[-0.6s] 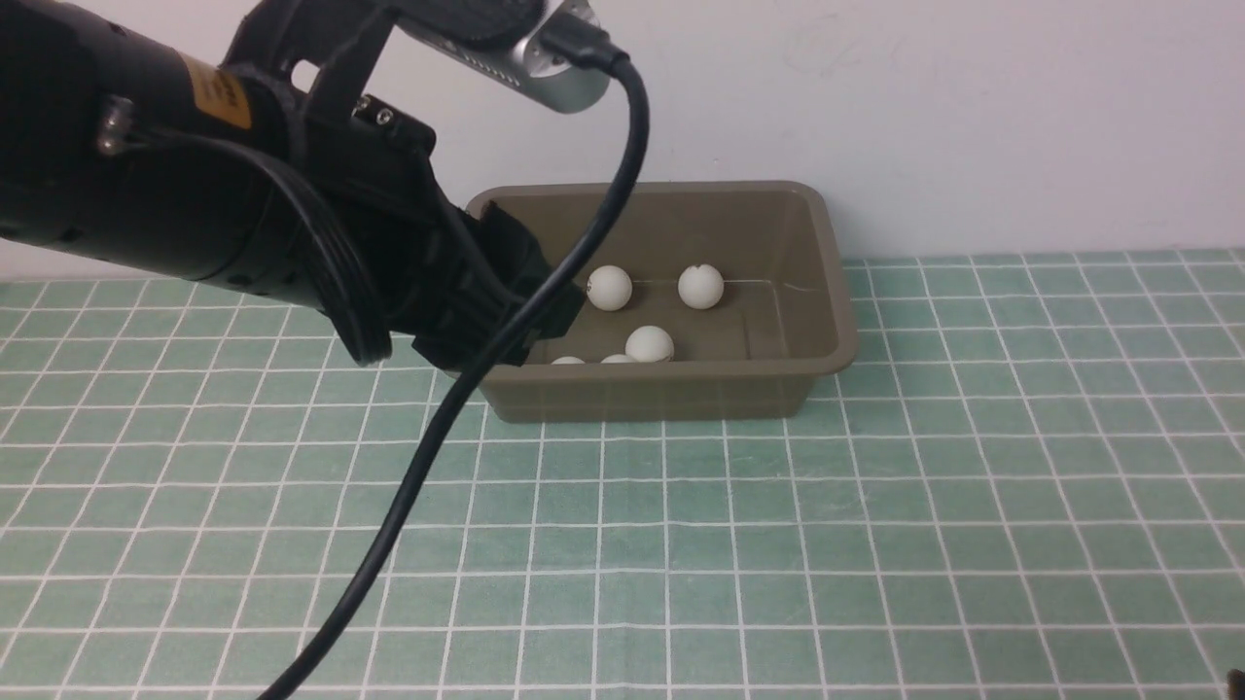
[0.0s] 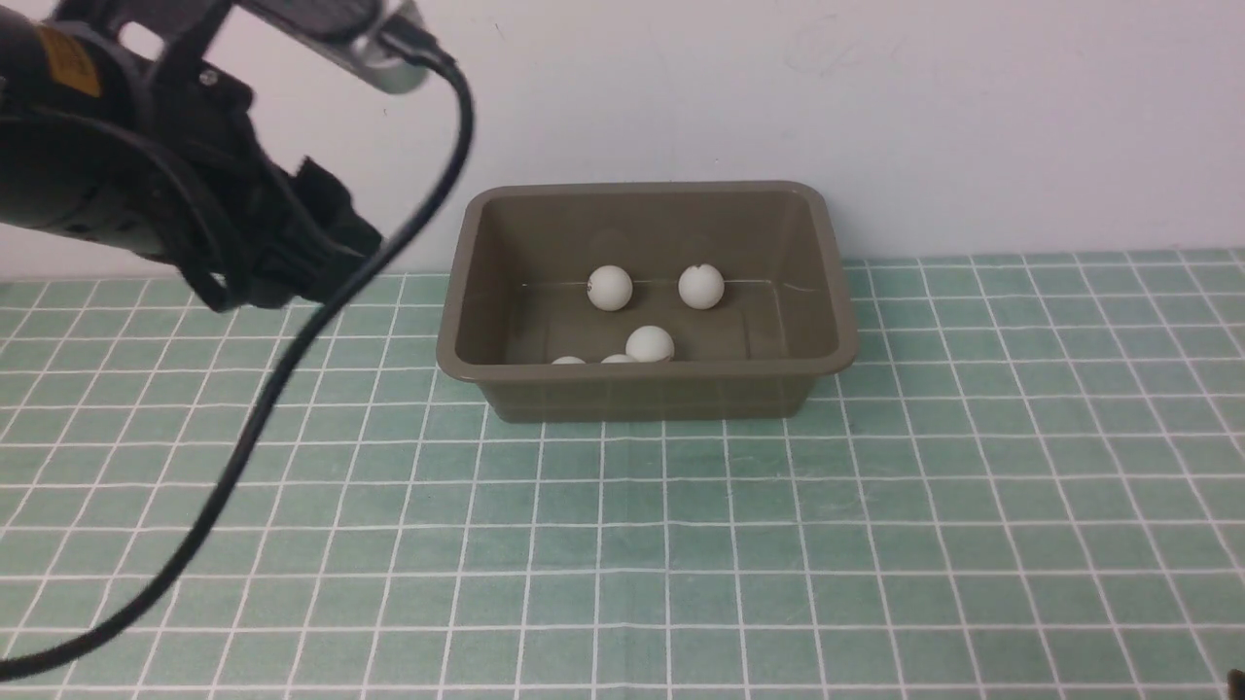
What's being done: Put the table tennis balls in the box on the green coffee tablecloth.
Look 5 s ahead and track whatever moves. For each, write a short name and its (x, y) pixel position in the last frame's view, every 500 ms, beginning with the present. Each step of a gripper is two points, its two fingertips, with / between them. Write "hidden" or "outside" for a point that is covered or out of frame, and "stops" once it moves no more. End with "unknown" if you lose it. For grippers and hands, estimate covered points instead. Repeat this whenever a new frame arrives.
robot's left gripper: (338, 207)/(407, 257) outside/(64, 338) outside/(13, 609) (17, 619)/(116, 638) outside outside stops
robot's right gripper: outside/(1241, 694) outside/(1240, 695) outside/(1239, 696) outside/(1239, 696) outside/(1239, 696) outside/(1239, 696) outside/(1238, 697) outside/(1238, 697) (1236, 671)/outside outside outside

